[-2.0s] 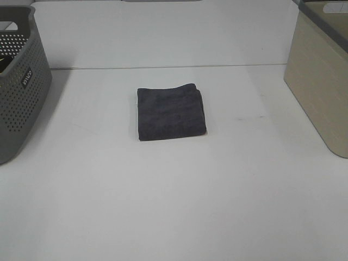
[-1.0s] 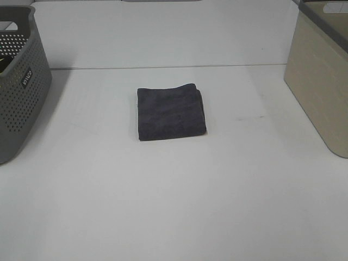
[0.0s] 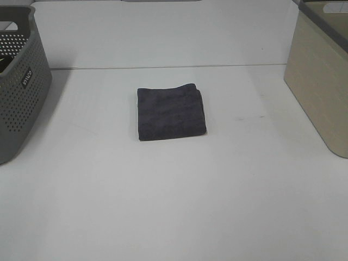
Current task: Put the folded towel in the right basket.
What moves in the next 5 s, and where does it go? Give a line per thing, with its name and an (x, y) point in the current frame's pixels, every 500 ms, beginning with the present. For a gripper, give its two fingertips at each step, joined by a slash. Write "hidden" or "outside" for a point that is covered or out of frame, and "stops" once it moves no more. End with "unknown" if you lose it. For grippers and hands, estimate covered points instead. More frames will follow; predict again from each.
black robot gripper: outside outside outside outside outside outside outside (238, 26)/(273, 29) (213, 63)/(242, 73) (194, 84)/(219, 96) (187, 98)/(208, 105)

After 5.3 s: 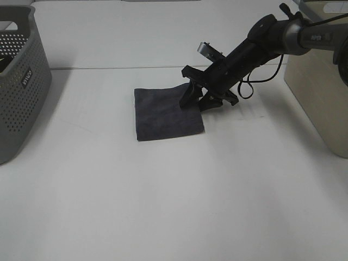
dark grey folded towel: (169, 113) (169, 108) (212, 61) (269, 11) (341, 9) hidden hidden hidden hidden hidden hidden
black robot gripper: (182, 107)/(201, 110) (187, 99)/(193, 99) (215, 37)/(221, 36) outside outside outside outside outside outside outside outside

